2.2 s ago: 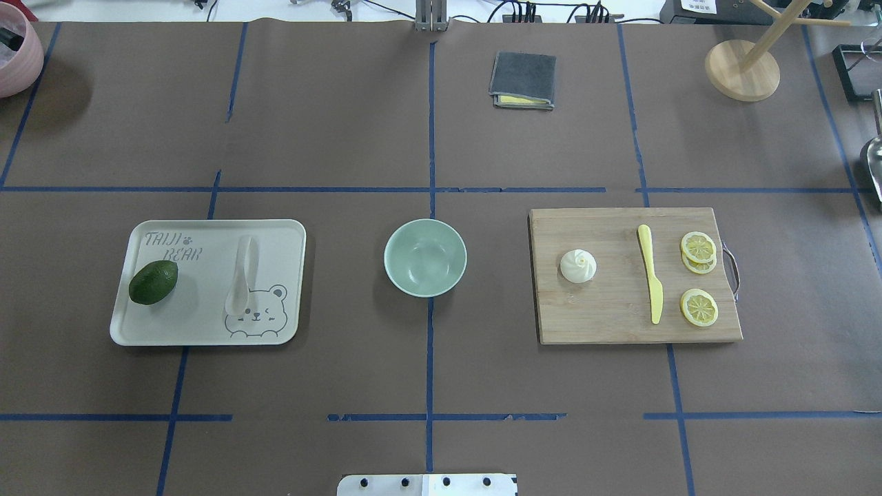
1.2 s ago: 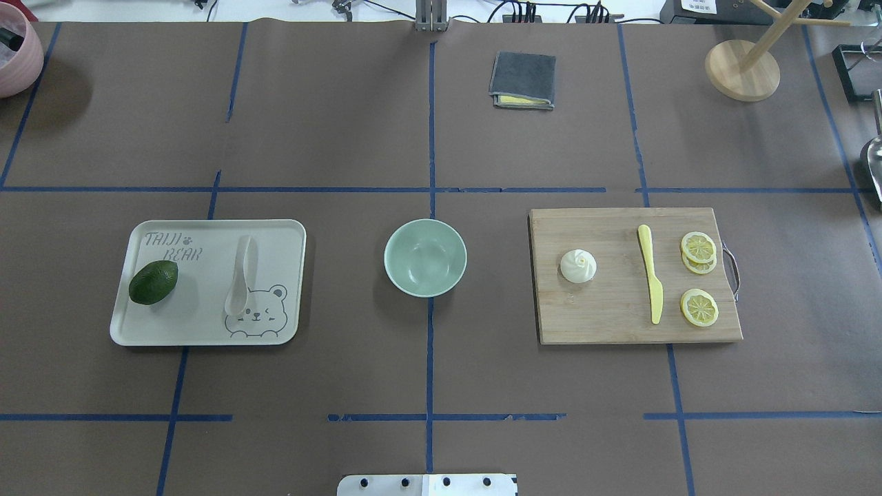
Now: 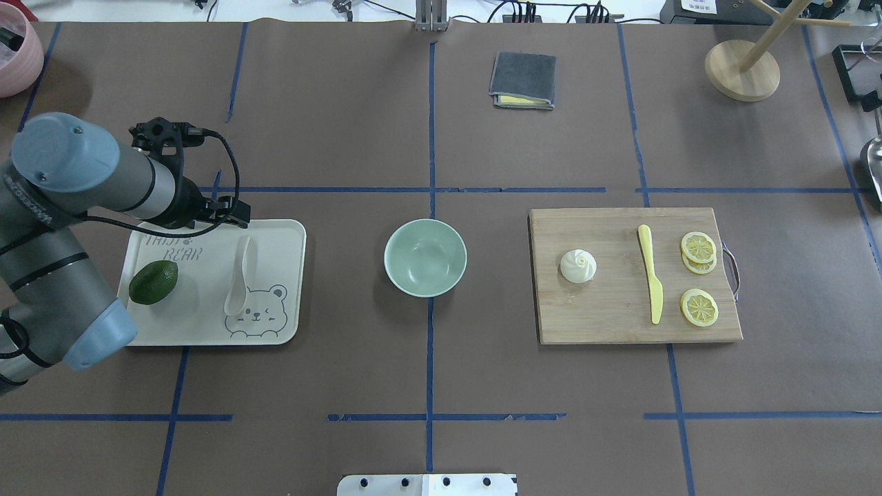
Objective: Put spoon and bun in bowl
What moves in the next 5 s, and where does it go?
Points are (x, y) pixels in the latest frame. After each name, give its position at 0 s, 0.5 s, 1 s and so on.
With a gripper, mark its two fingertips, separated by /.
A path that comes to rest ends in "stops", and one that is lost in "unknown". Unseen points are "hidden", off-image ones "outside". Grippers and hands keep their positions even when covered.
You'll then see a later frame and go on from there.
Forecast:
white soup spoon: (241, 277) (241, 277) (241, 277) (240, 277) (239, 277) (249, 270) (282, 254) (328, 235) (361, 225) (390, 218) (417, 227)
robot's left gripper: (198, 224)/(246, 225) (222, 251)/(265, 252) (226, 255)/(262, 255) (232, 255)/(254, 256) (238, 255)/(247, 255) (238, 249)/(248, 249) (274, 225)/(284, 224) (325, 203)/(335, 199) (353, 196)/(362, 190) (375, 191)/(384, 186) (403, 198)/(411, 193)
robot's right gripper: (863, 106)/outside (824, 109)/(877, 118) (797, 118)/(851, 129) (791, 120)/(845, 130) (787, 123)/(841, 133) (746, 147)/(801, 155) (647, 191)/(701, 198) (593, 233)/(645, 236) (558, 258)/(608, 258) (554, 269)/(601, 268) (564, 269)/(579, 268)

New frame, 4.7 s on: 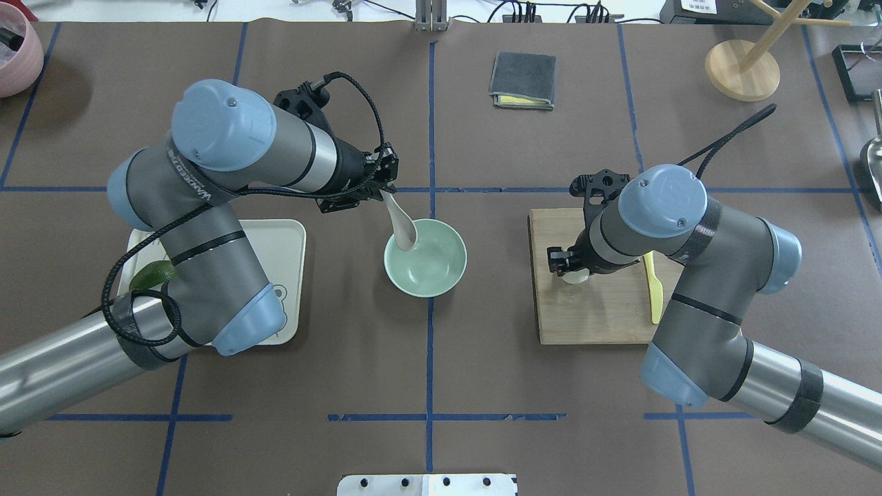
white soup spoon: (398, 218) (429, 233) (432, 239) stops
white steamed bun: (576, 267) (574, 262) (573, 257) (573, 252) (557, 244) (496, 235) (431, 245) (406, 249) (399, 245) (407, 257) (419, 275)
robot's left gripper: (382, 193)/(391, 188) (414, 207)/(422, 201) (414, 213)/(422, 208) (401, 218)/(423, 205) (361, 202)/(406, 180) (277, 159)/(329, 149) (170, 116)/(228, 118) (53, 76)/(116, 90) outside/(42, 77) outside/(10, 83) outside
robot's right gripper: (559, 270)/(590, 269) (564, 265)/(577, 265) (568, 257)/(576, 257) (566, 252)/(573, 252) (535, 239)/(542, 239) (470, 231)/(477, 232) (431, 245)/(438, 245) (403, 249)/(429, 250) (388, 245)/(442, 248) (393, 234)/(447, 238) (402, 225)/(456, 230)

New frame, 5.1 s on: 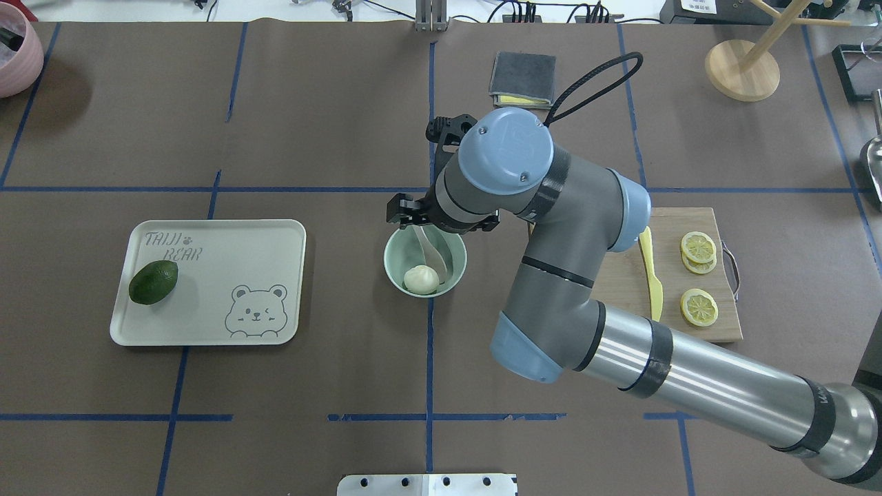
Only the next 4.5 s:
robot's right gripper: (411, 222)/(465, 227) (498, 196)/(553, 195) (624, 160)/(678, 154) (781, 148)/(832, 139) outside outside outside stops

